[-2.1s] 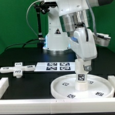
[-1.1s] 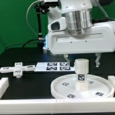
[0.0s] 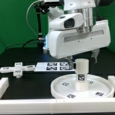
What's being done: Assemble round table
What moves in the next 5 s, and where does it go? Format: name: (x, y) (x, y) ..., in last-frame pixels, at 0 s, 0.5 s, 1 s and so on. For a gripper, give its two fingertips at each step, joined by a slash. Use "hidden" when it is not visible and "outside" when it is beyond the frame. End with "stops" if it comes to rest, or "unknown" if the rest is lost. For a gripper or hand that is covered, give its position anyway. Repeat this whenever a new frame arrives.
gripper: (75, 68)/(92, 63) (76, 69)/(88, 64) (81, 70)/(85, 64) (85, 70)/(80, 64) (85, 69)/(80, 65) (84, 69)/(80, 65) (81, 69)/(83, 66) (79, 69)/(86, 66) (77, 67)/(90, 67) (77, 67)/(90, 68) (78, 66)/(88, 68)

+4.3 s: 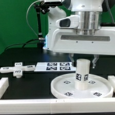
gripper: (77, 67)/(90, 67) (77, 66)/(89, 68) (78, 66)/(86, 68) (81, 65)/(85, 68) (79, 65)/(88, 69) (76, 66)/(92, 68) (73, 68)/(94, 67) (73, 69)/(94, 67) (77, 72)/(90, 67) (78, 74)/(86, 67) (83, 75)/(82, 67)

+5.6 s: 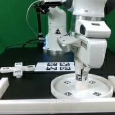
gripper: (84, 75)/(78, 67) (82, 74)/(78, 69) (78, 73)/(80, 69) (76, 73)/(82, 69) (75, 72)/(84, 70) (76, 71)/(89, 70) (77, 70)/(90, 71) (74, 69)/(94, 70) (67, 61)/(86, 60) (66, 62)/(84, 61) (47, 59)/(64, 56)

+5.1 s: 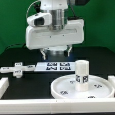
gripper: (47, 59)/(65, 56) (37, 59)/(54, 56) (26, 59)/(43, 56) (15, 60)/(31, 56) (13, 61)/(28, 57) (12, 62)/(26, 58) (11, 66)/(24, 60) (10, 68)/(22, 63) (10, 69)/(22, 64) (11, 70)/(23, 64) (11, 71)/(23, 65)

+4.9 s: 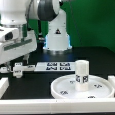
white cross-shaped table base: (18, 69) (18, 69) (18, 69) (18, 70) (20, 68) (32, 60) (41, 54) (60, 49) (63, 49) (73, 48) (80, 49)
gripper: (11, 70)/(23, 65) (11, 71)/(23, 65) (12, 72)/(24, 66) (13, 71)/(22, 67) (14, 71)/(21, 67) (24, 63)/(33, 59) (36, 54)/(46, 50) (52, 48)/(63, 44) (57, 49)/(68, 45) (70, 47)/(81, 44) (74, 48)/(84, 45)

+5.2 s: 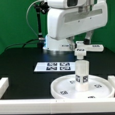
white round tabletop: (83, 88) (83, 88) (82, 88) (81, 88) (80, 89) (80, 89) (81, 89) (82, 88) (83, 88) stops
white cylindrical table leg: (82, 75) (82, 75) (81, 75) (80, 75) (80, 76) (80, 76) (80, 76) (81, 76) (82, 75) stops
white cross-shaped table base: (81, 49) (82, 52) (82, 54) (81, 57) (80, 57) (80, 57) (80, 57) (82, 58) (83, 58) stops
gripper: (75, 49)/(85, 45) (77, 52)/(86, 48) (76, 55)/(86, 51) (76, 58)/(85, 54) (75, 58)/(85, 54) (75, 58)/(85, 54) (74, 57)/(87, 55) (74, 56)/(89, 56) (77, 56)/(90, 57) (79, 55)/(88, 58) (79, 55)/(89, 58)

